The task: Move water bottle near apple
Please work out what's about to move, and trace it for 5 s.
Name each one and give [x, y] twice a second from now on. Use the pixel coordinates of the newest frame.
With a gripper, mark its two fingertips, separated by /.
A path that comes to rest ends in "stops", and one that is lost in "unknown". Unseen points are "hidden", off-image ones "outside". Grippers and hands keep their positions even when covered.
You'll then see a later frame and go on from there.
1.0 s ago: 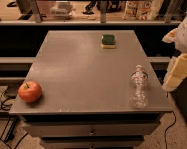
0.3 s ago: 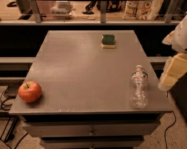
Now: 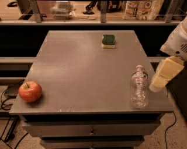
clear plastic water bottle: [139, 88] [139, 88] [139, 88] [139, 88] [140, 87] [137, 85] [134, 79] [127, 72] [126, 73] [110, 71] [97, 71]
robot gripper with yellow fingers: [153, 89]/[161, 49] [139, 88]/[150, 61] [133, 89]/[145, 64] [129, 93]/[141, 69] [126, 98]/[138, 73] [130, 94]/[138, 79] [131, 85]/[136, 74] [126, 78]/[130, 68] [125, 79]/[130, 68] [110, 77]/[115, 66] [98, 77]/[103, 66]

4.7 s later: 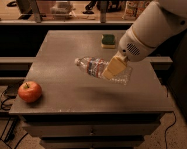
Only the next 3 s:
clear plastic water bottle: [104, 70] [93, 71] [83, 72] [74, 72] [70, 73] [70, 75] [73, 80]
robot gripper with yellow fingers: [105, 77]/[110, 66] [94, 77]/[99, 67] [84, 78]/[89, 68] [75, 79]/[80, 68] [71, 79]/[76, 68] [66, 82]/[73, 69] [57, 89]/[68, 68]

